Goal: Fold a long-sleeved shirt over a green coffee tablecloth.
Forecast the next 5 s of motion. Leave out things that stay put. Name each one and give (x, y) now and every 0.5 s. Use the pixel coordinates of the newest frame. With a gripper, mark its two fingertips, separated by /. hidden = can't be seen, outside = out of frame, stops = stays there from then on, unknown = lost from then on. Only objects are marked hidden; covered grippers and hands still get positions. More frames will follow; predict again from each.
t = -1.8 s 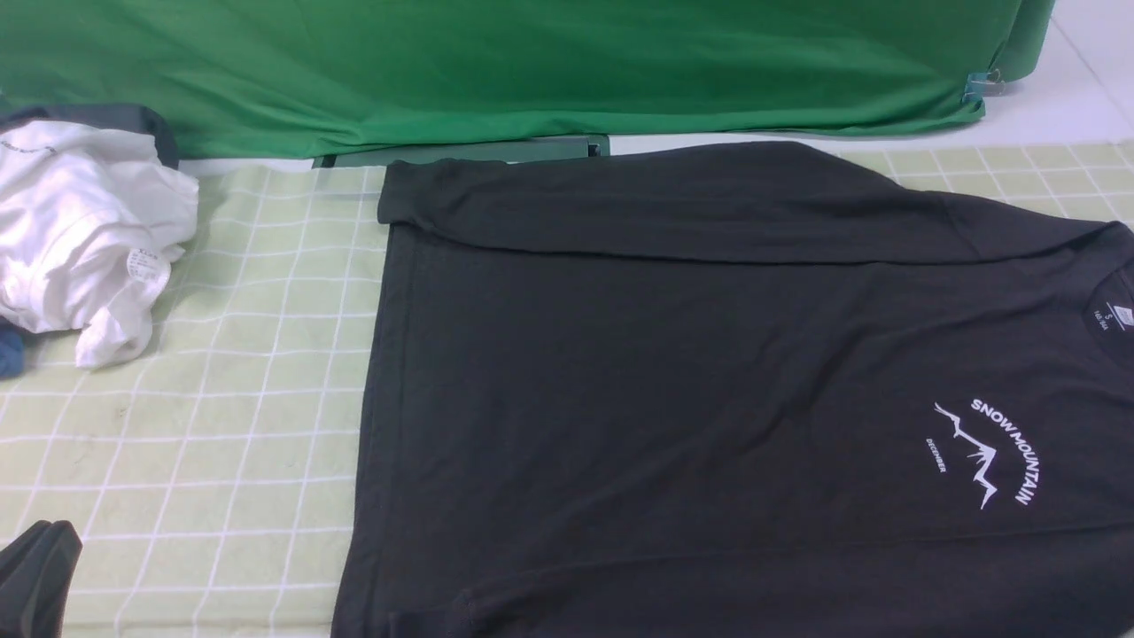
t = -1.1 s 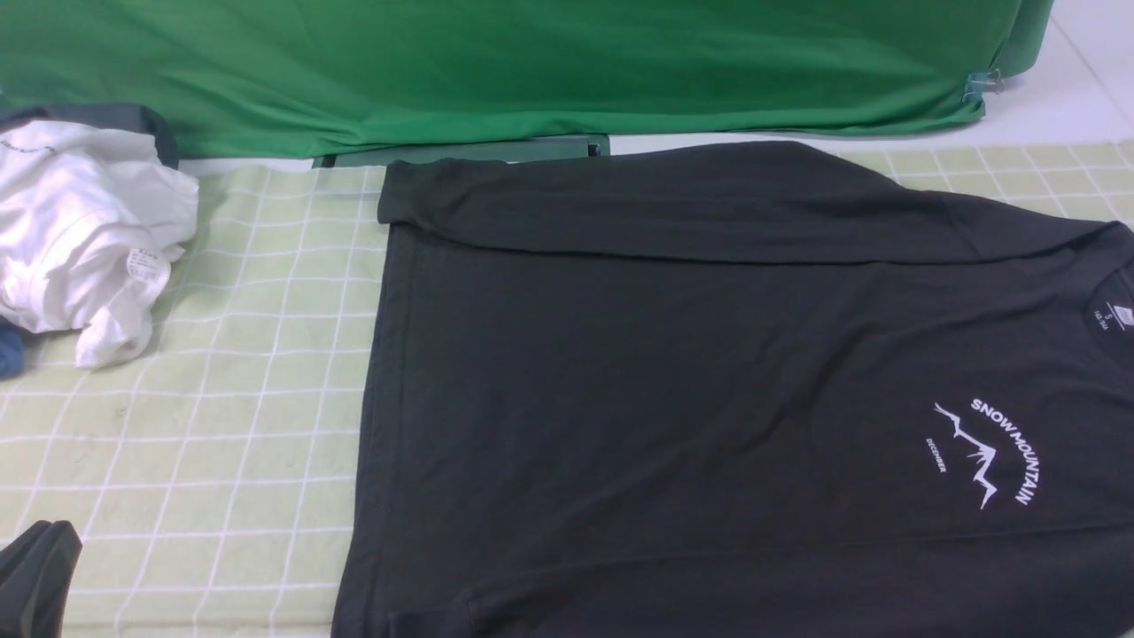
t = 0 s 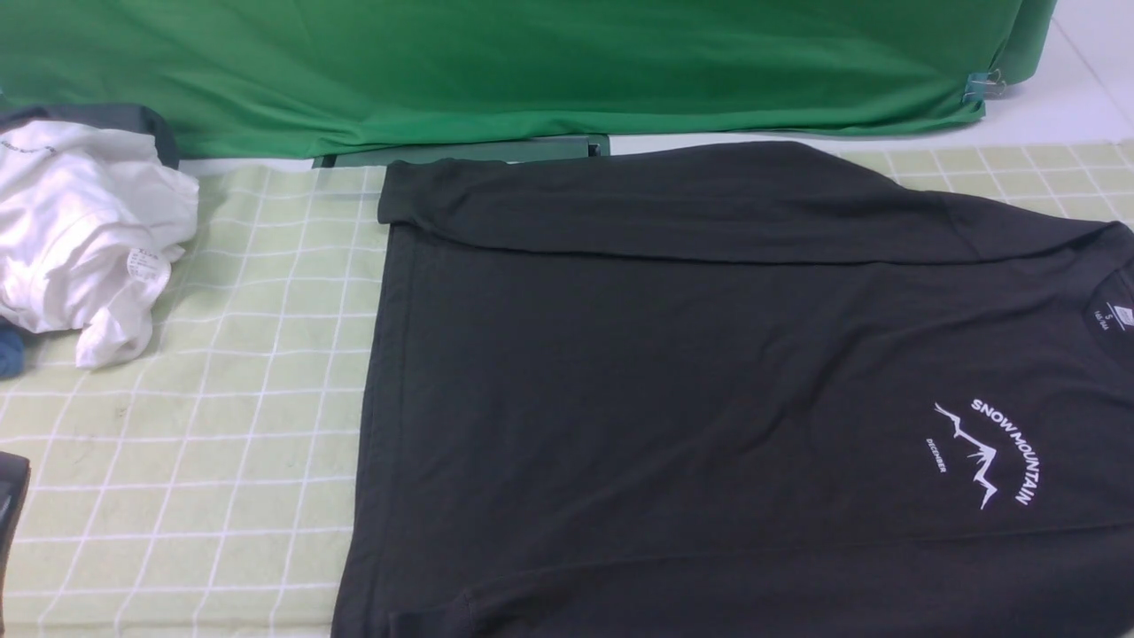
black long-sleeved shirt: (748, 411) (748, 411) (748, 411) (748, 411) (748, 411) (748, 411) (746, 410) (736, 401) (727, 393) stops
robot's left gripper: outside outside (222, 449)/(225, 448) (381, 623)/(414, 623) (384, 616)/(445, 620) (403, 629)/(436, 630) (429, 587)/(432, 587) (464, 297)/(467, 297) (440, 271)/(443, 270) (442, 284)/(448, 284) (371, 166)/(413, 146)
robot's right gripper: outside outside outside outside outside outside outside (1132, 438)/outside stops

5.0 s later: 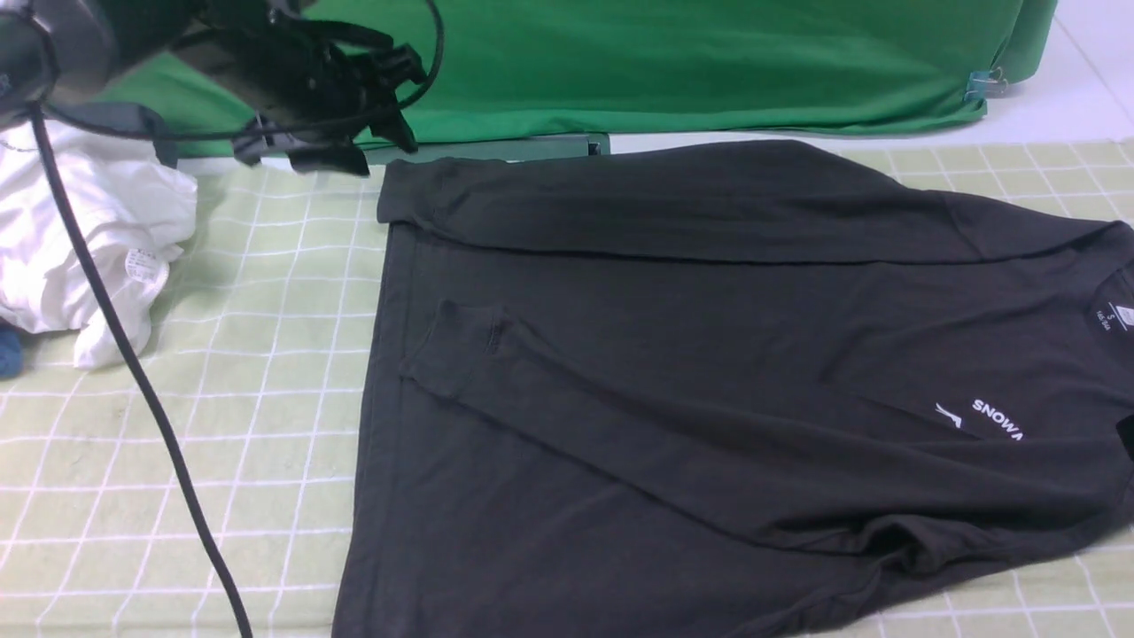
robot's left gripper: (371, 166)/(413, 146) (409, 233)/(438, 203) (423, 220)/(449, 189) (433, 183)/(434, 181) (452, 74)/(454, 72) (429, 328)/(433, 327) (397, 414)/(416, 410) (293, 440)/(368, 431) outside outside outside
robot's right gripper: (1131, 432)/outside (1123, 408)/outside (1121, 404)/outside (1118, 393)/outside (1119, 408)/outside stops

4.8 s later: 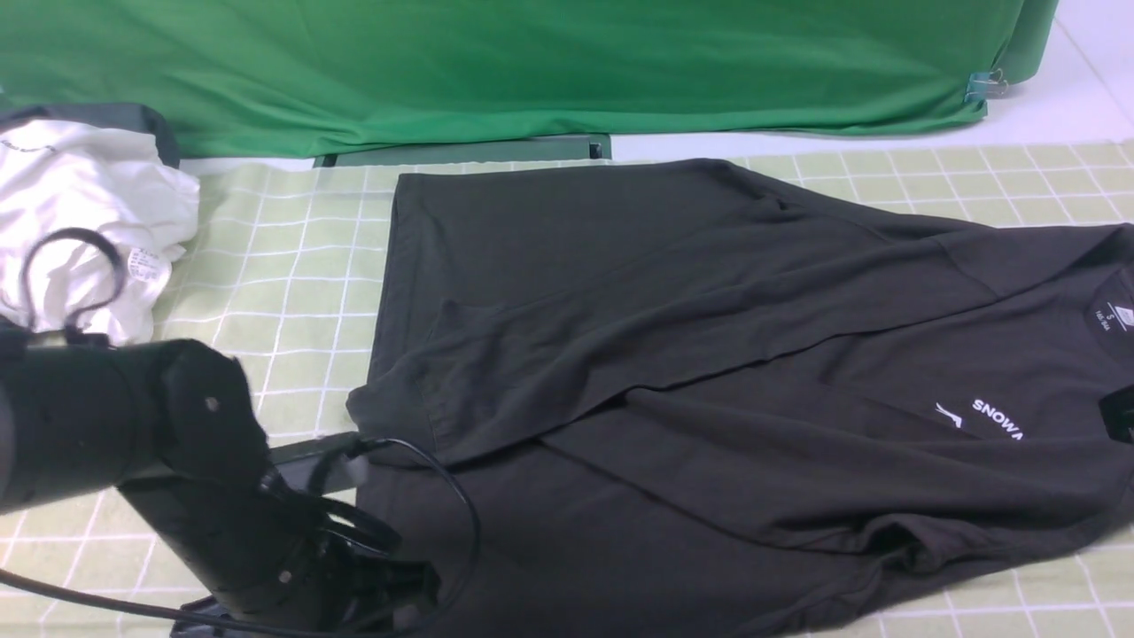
black long-sleeved shirt: (723, 399) (723, 399) (724, 399) (724, 400) (725, 402) (728, 411) (737, 461) (735, 438) (725, 399) (716, 362) (713, 341)
robot's left gripper: outside outside outside (353, 631)/(356, 631) (359, 623)/(362, 623) outside outside (375, 458)/(379, 457) (411, 311)/(414, 311) (375, 220)/(377, 219) (396, 234)/(399, 234)
robot's right gripper: (1111, 409)/outside (1106, 419)/outside (971, 621)/(1010, 575) (895, 570)/(930, 527) (904, 551)/(915, 538) (990, 599)/(993, 596) outside (950, 492)/(954, 489) (906, 308)/(910, 306) (869, 223)/(873, 221) (830, 220)/(835, 218)

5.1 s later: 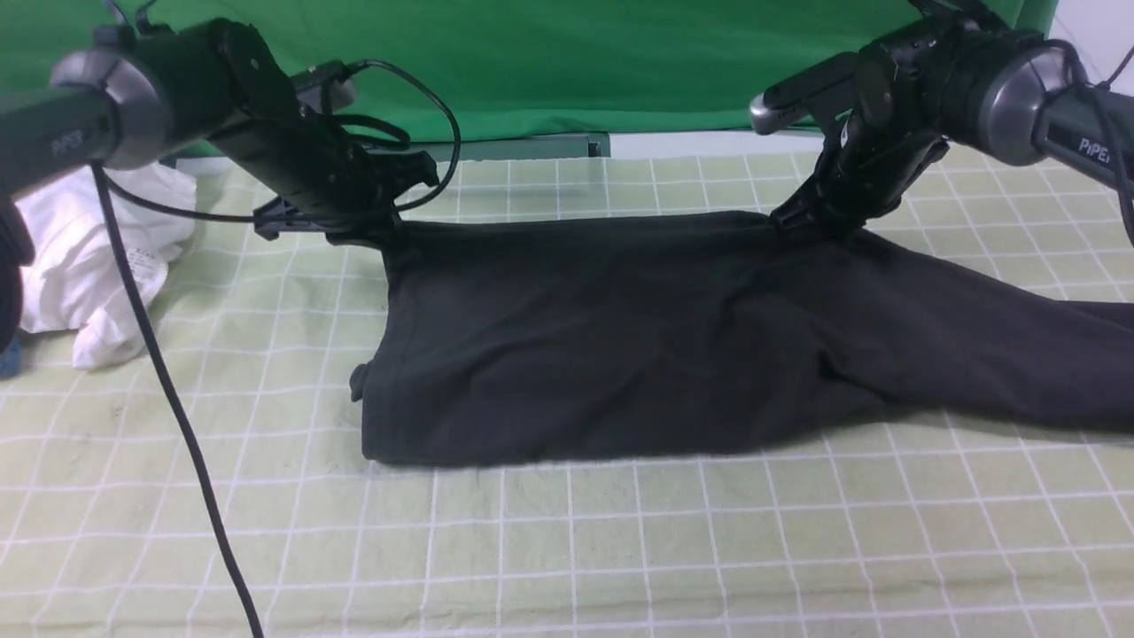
black long-sleeved shirt: (712, 339) (712, 339) (712, 339) (712, 339) (712, 339) (712, 337) (719, 337) (735, 342) (735, 342) (734, 340) (725, 325)
robot's left gripper: (398, 242)/(401, 241) (363, 148)/(403, 134) (356, 69)/(412, 49) (361, 71)/(417, 51) (361, 72)/(417, 53) (361, 74)/(417, 55) (370, 98)/(412, 85) (355, 134)/(395, 126) (390, 263)/(428, 257) (426, 274)/(437, 272) (442, 141)/(444, 140)
robot's right gripper: (827, 223)/(833, 220) (881, 132)/(944, 100) outside outside outside outside outside outside outside (1073, 184)/outside (1070, 180)/outside

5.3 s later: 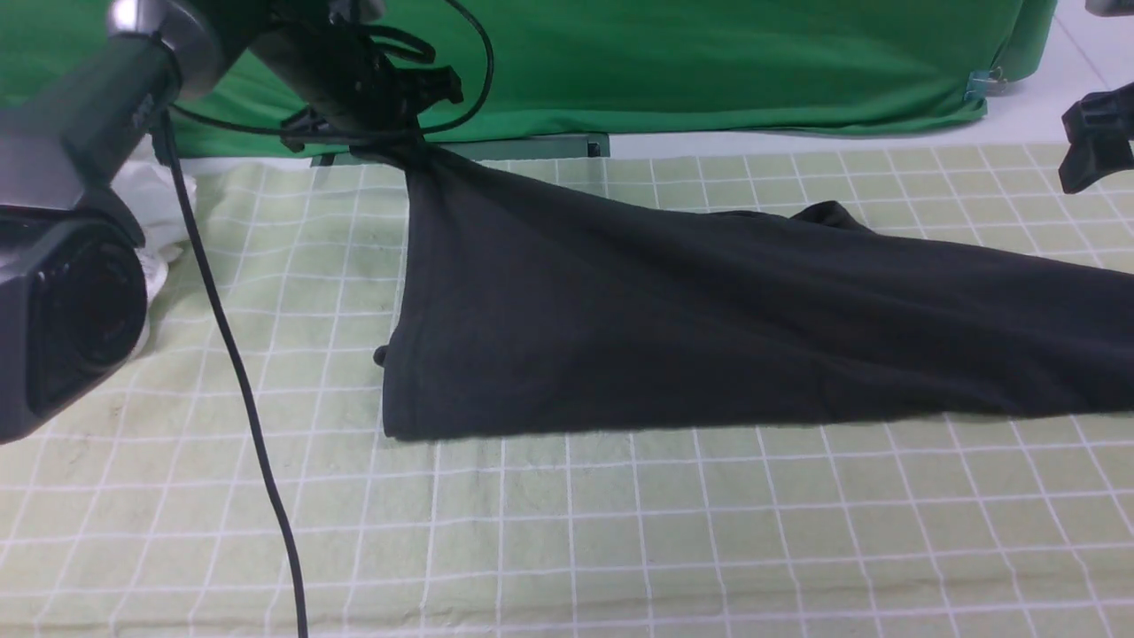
black long-sleeved shirt: (719, 315) (727, 323) (728, 324) (728, 324) (731, 324) (734, 324) (735, 326) (741, 330) (761, 417) (753, 450) (725, 447)
robot's left gripper: (421, 161)/(424, 160) (385, 169)/(419, 160) (340, 51)/(402, 37) (342, 403)/(392, 393) (376, 406)/(444, 388) (441, 409)/(445, 408) (433, 421)/(434, 420) (432, 418)/(434, 418) (428, 565)/(430, 565) (442, 606)/(453, 608) (336, 445)/(409, 470)
robot's right gripper: (1070, 177)/outside (1075, 187)/outside outside outside outside outside outside outside outside outside (1021, 188)/(1025, 189)

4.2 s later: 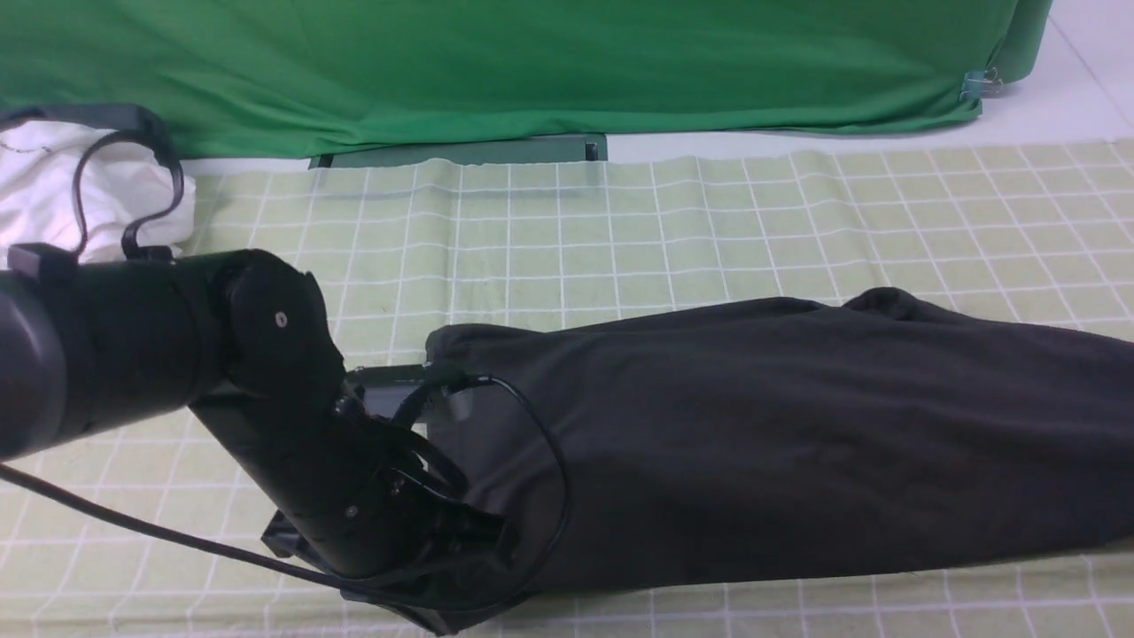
black long-sleeved shirt: (769, 452) (742, 449) (714, 445) (677, 457) stops
robot's left gripper: (448, 617)/(450, 618) (391, 570)/(431, 580) (311, 363)/(385, 373) (288, 329)/(341, 325) (317, 327)/(368, 318) (319, 307)/(370, 297) (339, 304)/(379, 294) (357, 303)/(358, 303) (358, 306)/(359, 306) (372, 311)/(373, 311) (376, 310)/(377, 309)
robot's right gripper: outside outside (808, 227)/(811, 227) (514, 380)/(519, 378) (462, 396)/(544, 369) (891, 184)/(892, 183) outside outside outside outside outside

